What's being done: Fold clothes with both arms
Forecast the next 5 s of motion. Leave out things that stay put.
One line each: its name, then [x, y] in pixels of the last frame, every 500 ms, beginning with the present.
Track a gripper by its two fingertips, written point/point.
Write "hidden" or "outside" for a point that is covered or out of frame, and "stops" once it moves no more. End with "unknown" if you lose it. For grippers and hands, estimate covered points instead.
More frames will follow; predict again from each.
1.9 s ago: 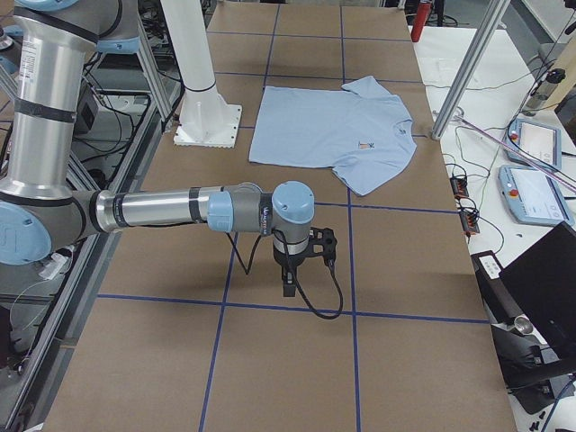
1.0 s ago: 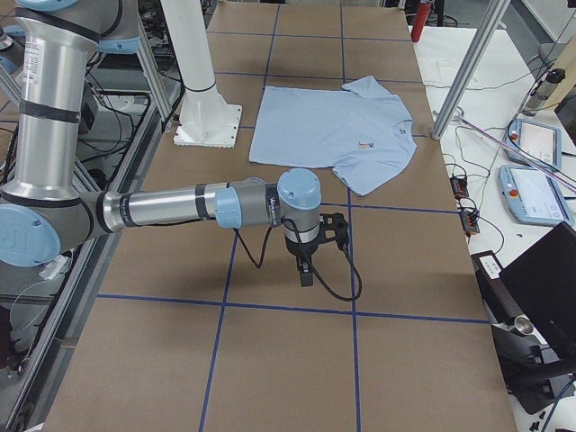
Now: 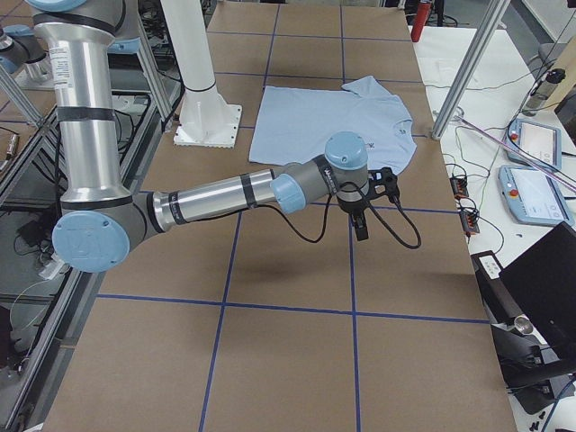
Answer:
robot's right gripper: [353, 210]/[361, 238] [370, 184]/[371, 206] [366, 176]/[365, 190] [367, 181]/[366, 191] [367, 189]/[366, 198] [366, 190]/[365, 199] [365, 189]/[365, 196] [366, 184]/[366, 184] [371, 152]/[371, 152] [371, 136]/[371, 137] [370, 122]/[369, 130]

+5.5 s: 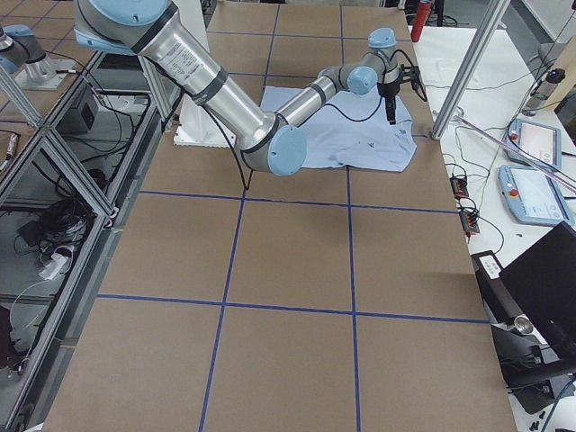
robot's left gripper: outside [368, 11]/[363, 18] [374, 45]/[373, 51] [372, 66]/[371, 73] [369, 74]/[369, 80] [368, 77]/[368, 80] [370, 78]/[370, 78] [367, 87]/[367, 87] [366, 99]/[366, 99] [369, 103]/[369, 103] [365, 98]/[364, 103]
robot's right gripper: [392, 107]/[392, 124] [401, 134]/[406, 154] [399, 149]/[405, 171] [397, 152]/[404, 174] [397, 153]/[403, 174] [397, 153]/[403, 175] [397, 153]/[403, 175] [397, 154]/[403, 175] [396, 154]/[402, 176] [395, 154]/[400, 175] [381, 146]/[385, 168]

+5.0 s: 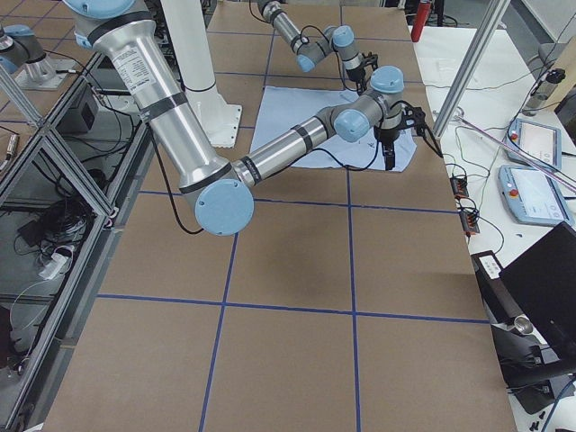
robot's left gripper: [366, 99]/[366, 103] [354, 85]/[351, 95] [332, 80]/[328, 88] [299, 76]/[297, 83] [277, 85]/[277, 90] [269, 86]/[269, 91] [267, 87]/[267, 92] stops
robot's right gripper: [384, 147]/[388, 169] [346, 132]/[344, 152] [305, 127]/[298, 146] [272, 131]/[262, 146] [265, 133]/[255, 146] [264, 133]/[254, 147] [264, 133]/[254, 147] [261, 135]/[252, 149] [255, 144]/[247, 155] [254, 152]/[246, 163] [254, 157]/[247, 166]

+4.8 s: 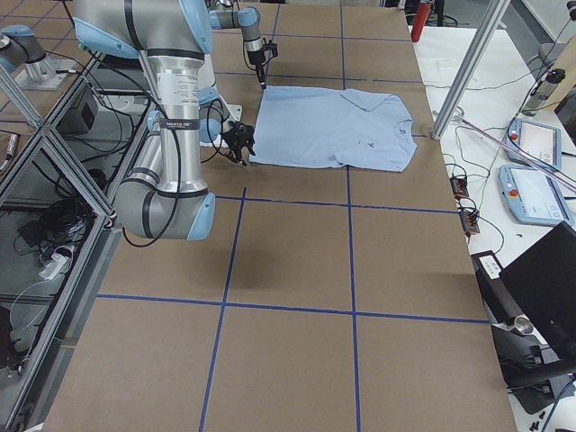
robot's left gripper: [264, 90]/[264, 90] [264, 90]/[264, 90] [264, 90]/[264, 90] [264, 90]/[264, 90] [263, 89]/[263, 89] [250, 57]/[250, 58] [263, 45]/[263, 45] [309, 46]/[309, 46] [344, 60]/[344, 60] [361, 78]/[361, 78] [365, 86]/[365, 86]
robot's right gripper: [254, 156]/[246, 165] [255, 158]/[249, 166] [256, 156]/[250, 163] [256, 157]/[252, 161] [258, 152]/[257, 153] [242, 126]/[242, 127] [261, 114]/[260, 114] [312, 118]/[312, 118] [349, 131]/[349, 131] [367, 146]/[367, 146] [375, 156]/[375, 157]

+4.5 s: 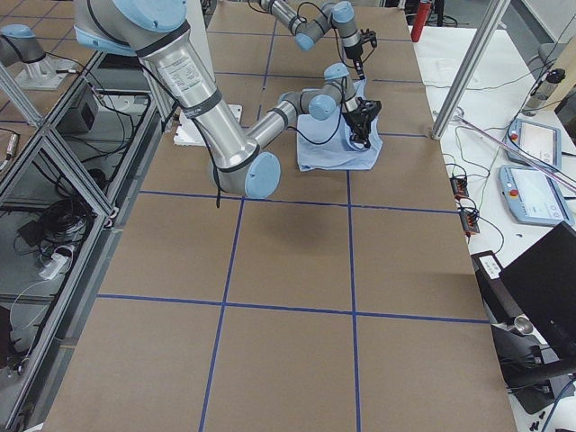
light blue T-shirt: [339, 131] [341, 130] [342, 130] [342, 130] [342, 130] [342, 130] [342, 130] [343, 129] [346, 120] [350, 111] [360, 103]
robot's left gripper: [361, 79]/[361, 79] [365, 86]/[365, 86] [364, 86]/[364, 86] [356, 72]/[354, 81] [323, 76]/[321, 85] [311, 88]/[311, 92] [308, 90]/[308, 94] [306, 92]/[305, 96] [308, 90]/[308, 90] [340, 74]/[340, 74] [381, 66]/[381, 66]
robot's right gripper: [368, 147]/[368, 147] [375, 156]/[375, 157] [379, 157]/[378, 159] [384, 148]/[378, 160] [383, 145]/[377, 161] stops

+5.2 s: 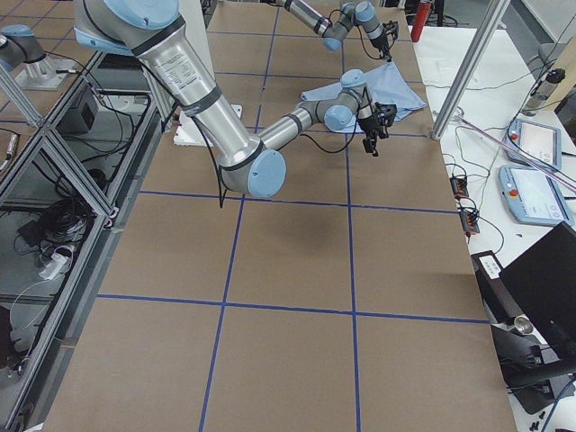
robot's right gripper: [383, 140]/[376, 156] [376, 125]/[369, 140] [362, 113]/[357, 126] [344, 112]/[346, 121] [339, 114]/[343, 119] [340, 117]/[344, 121] [342, 120]/[346, 125] [342, 123]/[343, 124] [340, 129]/[340, 129] [338, 123]/[340, 126] [337, 112]/[342, 122]

